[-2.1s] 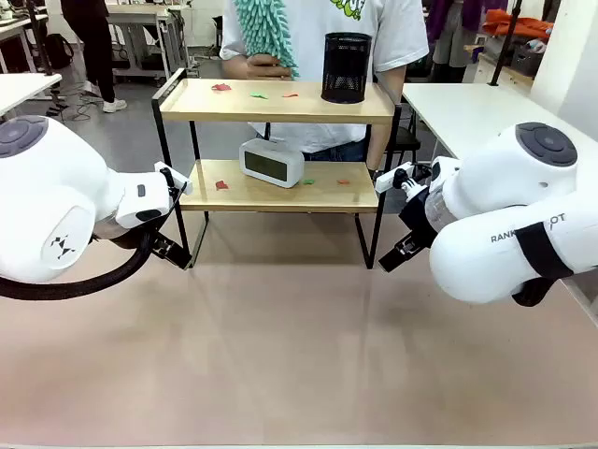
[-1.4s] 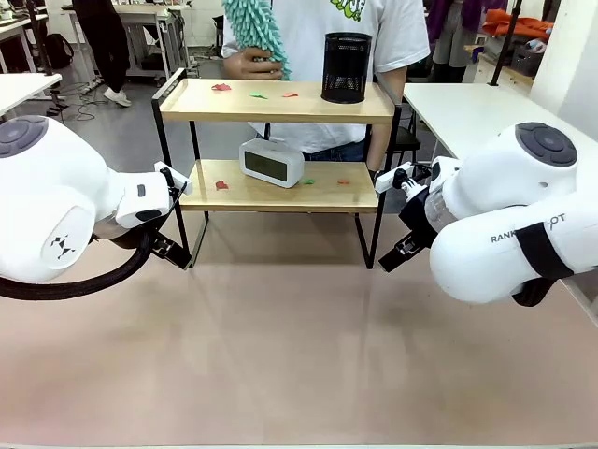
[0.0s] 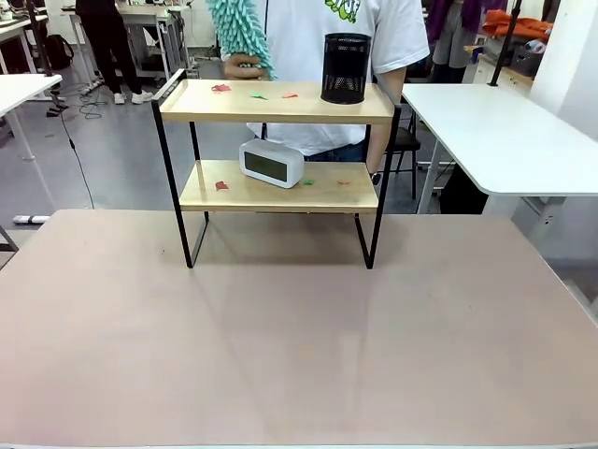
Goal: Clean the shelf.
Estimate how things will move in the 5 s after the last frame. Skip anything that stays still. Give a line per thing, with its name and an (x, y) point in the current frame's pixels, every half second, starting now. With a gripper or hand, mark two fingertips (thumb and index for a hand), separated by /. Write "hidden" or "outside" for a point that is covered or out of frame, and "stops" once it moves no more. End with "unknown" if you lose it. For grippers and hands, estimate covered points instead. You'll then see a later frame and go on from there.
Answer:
teal microfiber duster: (234, 11) (211, 9) (114, 49) (105, 107) (106, 106) (106, 105) (105, 105) stops
hand on the left: (247, 52)/(259, 61) (229, 51)/(241, 60) (174, 67)/(164, 82) (157, 83)/(149, 103) (157, 81)/(149, 102) (156, 79)/(149, 100) stops
robot's left gripper: outside outside outside outside outside outside outside (28, 77)/(41, 134) (72, 86)/(80, 141) (85, 102)/(88, 129) (84, 100)/(87, 130)

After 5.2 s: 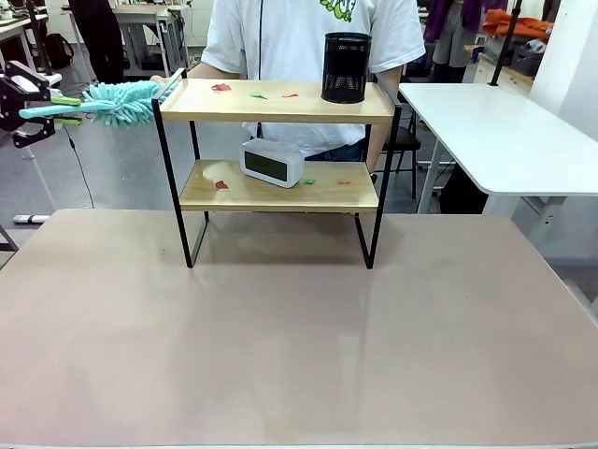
teal microfiber duster: (100, 105) (99, 105) (77, 74) (35, 88) (15, 152) (16, 174) (13, 168) (13, 168) (13, 168) (14, 169) (26, 178)
white digital clock: (271, 163) (271, 163) (271, 163) (271, 163) (271, 163) (271, 163) (271, 163) (270, 147) (274, 99) (275, 41) (269, 32)
hand on the left: (152, 79)/(145, 100) (148, 75)/(141, 101) (146, 114)/(160, 144) (180, 157)/(192, 179) (212, 171)/(208, 185) (228, 161)/(223, 176) (264, 147)/(245, 154) (276, 131)/(258, 138) (272, 91)/(271, 101) (266, 38)/(272, 41) (258, 27)/(263, 29)
hand on the right: (358, 191)/(363, 205) (357, 191)/(362, 205) (354, 190)/(358, 204) (345, 187)/(349, 202) (337, 185)/(342, 200) (338, 185)/(343, 200) (346, 186)/(351, 201) (350, 187)/(355, 202) (345, 186)/(350, 201) (337, 185)/(341, 200) (338, 185)/(343, 200)
robot's left gripper: (86, 105)/(88, 124) (87, 104)/(88, 112) (74, 97)/(75, 104) outside outside outside outside outside outside outside outside

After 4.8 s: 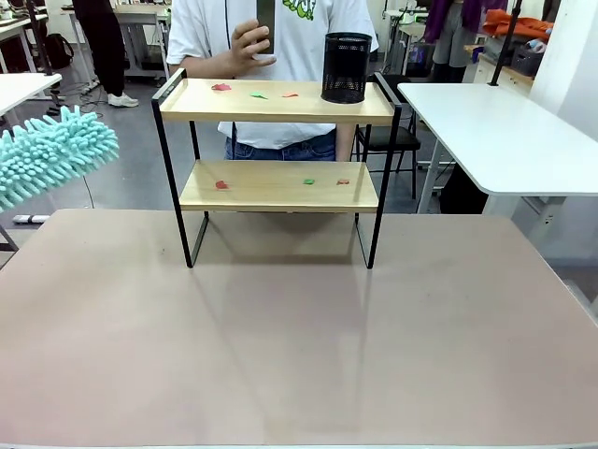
teal microfiber duster: (15, 170) (47, 213) (77, 227) (102, 213) (126, 198) (142, 186) (151, 174) (163, 178) (180, 193) (191, 198) (217, 208)
white digital clock: (263, 26) (275, 24) (285, 19) (294, 18) (304, 16) (309, 16) (311, 17) (313, 19) (320, 20) stops
hand on the left: (252, 22)/(259, 23) (264, 22)/(269, 23) (274, 16)/(279, 17) (284, 14)/(290, 14) (294, 11)/(300, 11) (300, 11)/(306, 11) (302, 11)/(309, 11) (305, 13)/(311, 13) (311, 15)/(318, 15) stops
hand on the right: (335, 185)/(339, 200) (340, 185)/(345, 200) (345, 186)/(350, 201) (350, 187)/(355, 202) (355, 188)/(360, 203) stops
robot's left gripper: outside outside (2, 278)/(3, 279) (86, 233)/(82, 233) (84, 234)/(81, 235) (88, 208)/(83, 209) (119, 203)/(113, 204) (137, 214)/(131, 215) (154, 230)/(148, 229) (166, 239)/(159, 238) (194, 254)/(187, 254)

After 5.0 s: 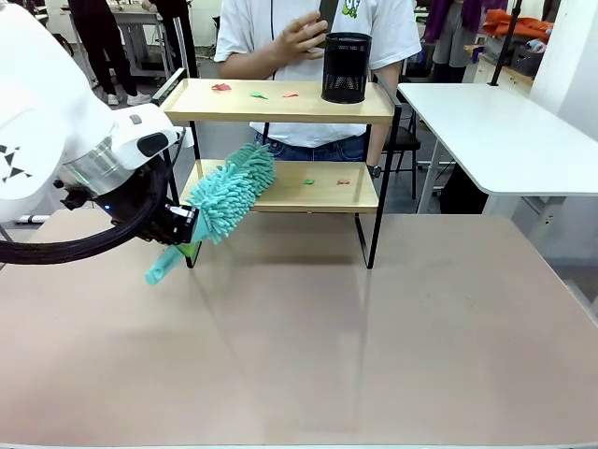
teal microfiber duster: (217, 208) (249, 201) (279, 202) (300, 207) (276, 226) (246, 212) (195, 213) (100, 218) (37, 210) (27, 210) (28, 216)
green paper scrap: (308, 181) (313, 181) (332, 184) hidden hidden (369, 297) stops
orange paper scrap: (343, 181) (343, 181) (343, 181) hidden (355, 181) hidden hidden (355, 181) stops
robot's left gripper: (194, 254)/(187, 254) (223, 240)/(218, 240) (255, 244)/(249, 243) (267, 242)/(262, 240) (218, 254)/(216, 251) (177, 233)/(175, 230) (150, 238)/(148, 235) (29, 250)/(26, 249) outside outside outside

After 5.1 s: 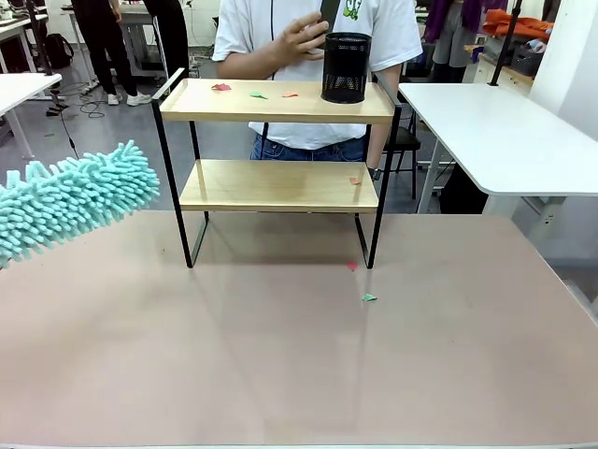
teal microfiber duster: (28, 217) (138, 235) (151, 234) (174, 214) (240, 208) (260, 181) (274, 191) (314, 192) (311, 196) (308, 201) (206, 178)
orange paper scrap: (355, 181) (355, 181) (355, 181) (355, 181) (355, 181) (355, 181) (355, 181) (369, 186) (375, 220) (382, 254) (383, 261)
robot's left gripper: outside (41, 274)/(39, 273) (94, 271)/(90, 270) (125, 252)/(119, 252) (207, 246)/(201, 246) (239, 219)/(232, 219) (254, 228)/(247, 227) (288, 227)/(282, 227) (301, 242)/(295, 241) (285, 228)/(279, 228) (172, 229)/(167, 230)

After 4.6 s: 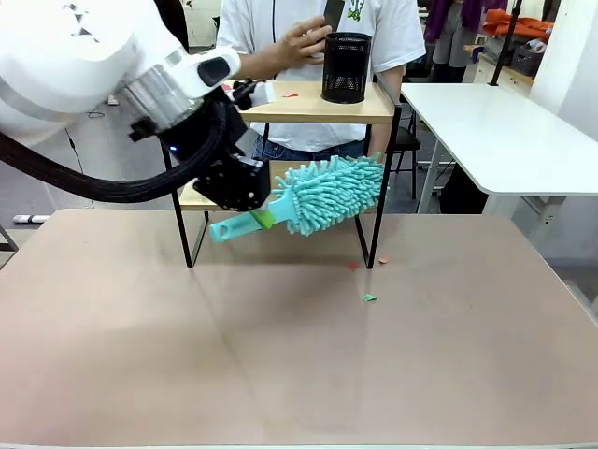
teal microfiber duster: (307, 202) (181, 172) (54, 143) (4, 142) (3, 146) (2, 143) (2, 143) (2, 143) (6, 97) (47, 34) (66, 8)
white digital clock: (328, 24) (324, 30) (319, 36) (291, 99) (277, 155) (278, 166) stops
black mesh pen holder: (346, 68) (346, 68) (346, 68) (346, 68) (346, 68) (346, 68) (346, 54) (325, 20) (299, 2) (295, 1) (310, 0)
hand on the left: (319, 20)/(325, 20) (315, 25)/(322, 26) (311, 30)/(319, 32) (290, 88)/(286, 99) (281, 136)/(268, 152) (268, 150)/(258, 163) (244, 163)/(238, 175) (228, 168)/(222, 182) (217, 169)/(211, 183) (215, 169)/(210, 183) (232, 169)/(226, 183)
hand on the right: (359, 188)/(363, 203) (359, 188)/(363, 203) (359, 188)/(363, 203) (359, 188)/(363, 203) (356, 182)/(361, 197) (334, 79)/(367, 79) (322, 25)/(374, 14) (304, 14)/(337, 10) (279, 1)/(297, 0) (276, 0)/(293, 0) (292, 0)/(308, 0)
robot's left gripper: (277, 227)/(272, 228) (128, 236)/(125, 237) outside outside outside outside outside outside outside outside (23, 1)/(19, 11)

